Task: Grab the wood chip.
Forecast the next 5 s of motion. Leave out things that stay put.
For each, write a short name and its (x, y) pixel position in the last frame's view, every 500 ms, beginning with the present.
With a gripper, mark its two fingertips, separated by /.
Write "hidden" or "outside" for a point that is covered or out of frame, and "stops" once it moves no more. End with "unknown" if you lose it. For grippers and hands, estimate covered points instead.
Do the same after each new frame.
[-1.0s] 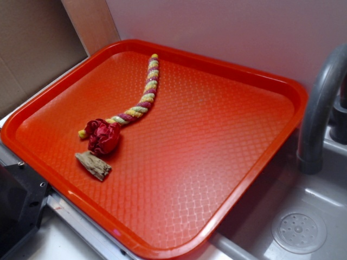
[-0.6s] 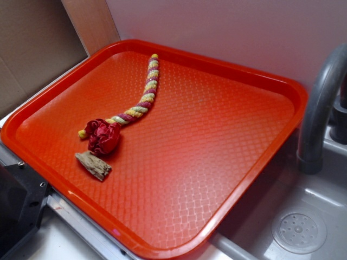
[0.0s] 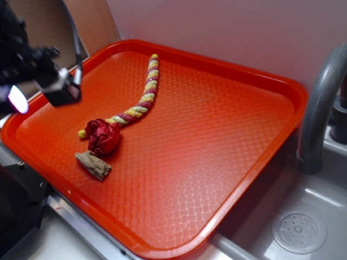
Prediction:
brown wood chip: (94, 165) (94, 165) (94, 165) (100, 169) (116, 172) (86, 174) (80, 174) stops
crumpled red paper ball: (103, 136) (103, 136) (103, 136) (109, 135) (114, 134) (114, 129) stops
robot's right gripper: (28, 100)/(70, 91) (60, 139)/(102, 129) (75, 152)/(117, 146) (92, 165)/(133, 159) (103, 169)/(128, 165) (89, 146)/(104, 150) (90, 63)/(98, 64) (75, 90)/(83, 102) (73, 125)/(82, 152) (77, 149)/(88, 176) (82, 159)/(95, 185)

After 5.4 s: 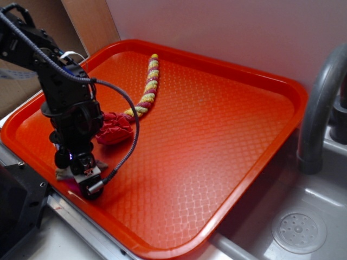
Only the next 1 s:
brown wood chip: (80, 170) (71, 161) (66, 156)
robot's right gripper: (82, 165)/(96, 189) (82, 170)/(93, 189) (78, 110)/(89, 124)

